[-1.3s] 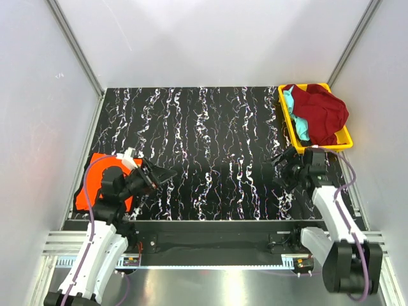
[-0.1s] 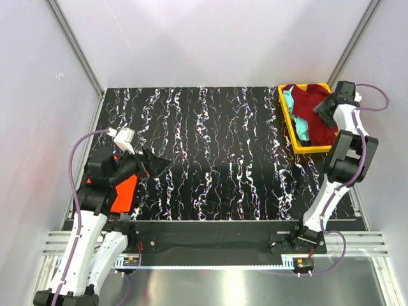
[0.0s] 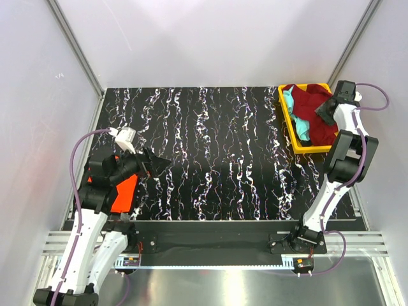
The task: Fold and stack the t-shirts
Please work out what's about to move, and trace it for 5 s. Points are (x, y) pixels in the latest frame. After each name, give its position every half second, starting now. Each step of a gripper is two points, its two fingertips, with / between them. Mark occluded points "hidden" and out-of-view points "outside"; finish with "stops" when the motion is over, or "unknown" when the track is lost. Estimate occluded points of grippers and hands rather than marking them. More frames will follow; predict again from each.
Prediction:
dark red t-shirt: (317, 112) (317, 112) (317, 112) (316, 112) (323, 103) (340, 80) (322, 93) (242, 169) (238, 173) stops
left gripper: (171, 163)/(146, 148) (172, 164)/(147, 149) (173, 165)/(148, 151) (174, 166)/(149, 152) (174, 165)/(149, 151) (173, 165)/(149, 149) (172, 167)/(145, 149) (173, 170)/(144, 152) (177, 152)/(156, 132) (180, 142)/(164, 121) (180, 140)/(169, 122)
right gripper: (324, 123)/(315, 111) (322, 126)/(314, 114) (320, 128)/(312, 117) (318, 130)/(311, 121) (330, 103)/(328, 99) (359, 40)/(360, 35) (335, 49)/(333, 42) (255, 161)/(243, 152) (265, 155)/(252, 144) (271, 143)/(257, 132) (270, 135)/(257, 127)

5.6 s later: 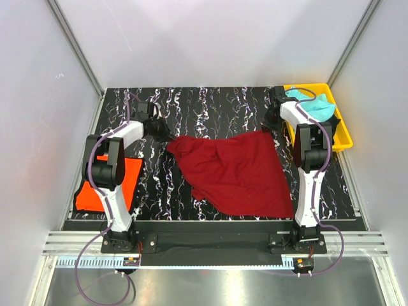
dark red t-shirt: (238, 171) (244, 165) (244, 165) (244, 165) (229, 143) (211, 156) (204, 160) (206, 146) (207, 140) stops
left gripper: (175, 139)/(173, 136) (174, 120)/(161, 103) (177, 133)/(166, 111) (175, 141)/(173, 134) (147, 119)/(146, 115) (114, 123)/(113, 119) (116, 120)/(117, 116) (147, 106)/(151, 101) (160, 111)/(158, 97) (159, 138)/(147, 113) (157, 172)/(147, 148)
right gripper: (265, 130)/(262, 128) (277, 115)/(275, 112) (279, 119)/(277, 116) (277, 120)/(275, 117) (294, 112)/(292, 108) (325, 126)/(325, 122) (322, 127)/(321, 121) (290, 112)/(285, 105) (277, 119)/(267, 110) (279, 145)/(265, 137) (278, 171)/(265, 169)

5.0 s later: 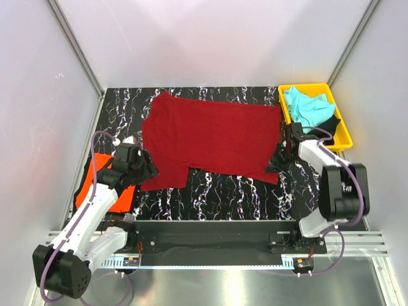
dark red t-shirt: (207, 140) (208, 140) (212, 142) (212, 142) (212, 142) (212, 142) (212, 142) (213, 142) (213, 141) (214, 140) (217, 135)
left gripper: (157, 175)/(147, 151) (161, 175)/(149, 152) (158, 177)/(147, 154) (153, 190)/(146, 169) (150, 191)/(147, 183) (152, 190)/(147, 177) (151, 191)/(149, 185) (152, 181)/(150, 177) (152, 174)/(151, 171) (153, 171)/(152, 168) (148, 148)/(147, 145)
right gripper: (278, 173)/(265, 171) (280, 179)/(270, 176) (291, 177)/(283, 167) (294, 169)/(279, 158) (291, 176)/(276, 164) (289, 179)/(275, 167) (289, 179)/(275, 167) (289, 182)/(278, 170) (287, 182)/(280, 174) (284, 180)/(282, 176) (287, 170)/(286, 166)

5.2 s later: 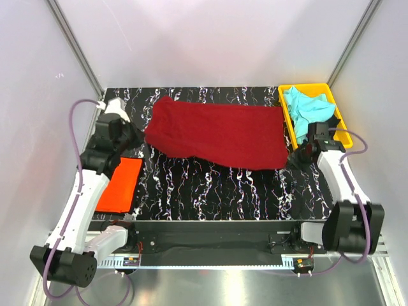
dark red t-shirt: (218, 133) (188, 141) (120, 184) (196, 173) (222, 175) (226, 172) (226, 172) (226, 172) (228, 154) (233, 122) (181, 94)
left gripper: (145, 136)/(145, 133) (109, 107)/(108, 104) (4, 162)/(2, 158) (122, 63)/(119, 59) (186, 85)/(184, 82) (196, 81)/(194, 79) (198, 83)/(197, 80) (199, 82)/(198, 80) (191, 60)/(189, 57) (175, 22)/(173, 19) (49, 36)/(41, 32)
right gripper: (289, 164)/(288, 161) (293, 159)/(292, 155) (310, 168)/(310, 164) (308, 167)/(305, 160) (308, 161)/(305, 158) (311, 163)/(309, 160) (311, 161)/(308, 158) (311, 161)/(308, 158) (316, 142)/(314, 138) (326, 103)/(324, 100) (348, 81)/(350, 77)

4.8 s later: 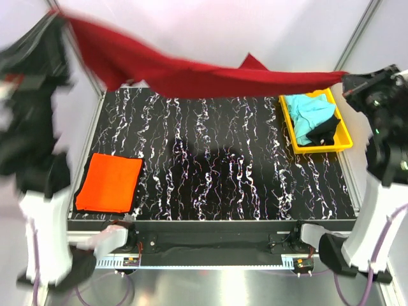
dark red t-shirt: (176, 68) (191, 146) (209, 149) (231, 88) (187, 118) (217, 171) (220, 180) (219, 170) (219, 171) (220, 175) (221, 178)
left gripper: (63, 17)/(56, 12) (19, 75)/(10, 72) (129, 37)/(126, 33) (92, 37)/(87, 33) (15, 81)/(7, 79) (68, 51)/(62, 47) (149, 114)/(148, 110) (154, 101)/(153, 97) (155, 115)/(154, 112) (154, 128)/(153, 125) (153, 139)/(152, 137)
right gripper: (342, 79)/(344, 75) (359, 86)/(363, 82) (328, 87)/(328, 82) (351, 57)/(354, 52) (405, 84)/(406, 77) (364, 82)/(367, 77) (299, 116)/(297, 112) (285, 111)/(283, 108) (283, 111)/(281, 109) (284, 116)/(282, 114) (286, 122)/(284, 119)

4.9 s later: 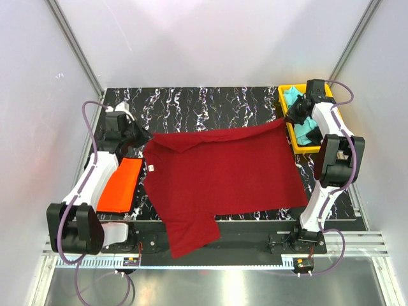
left gripper: (153, 137)/(152, 135) (154, 148)/(153, 146) (155, 154)/(154, 152) (155, 159)/(154, 156) (156, 166)/(155, 164) (157, 169)/(155, 167) (157, 170)/(156, 167) (156, 169)/(153, 163) (156, 167)/(147, 154) (158, 162)/(145, 144) (162, 137)/(158, 132)
right gripper: (286, 121)/(284, 119) (287, 124)/(285, 122) (287, 129)/(286, 126) (288, 135)/(286, 132) (288, 142)/(285, 139) (287, 144)/(285, 141) (287, 144)/(285, 142) (288, 145)/(283, 140) (287, 143)/(278, 135) (275, 133)/(259, 126) (227, 153)/(214, 151)

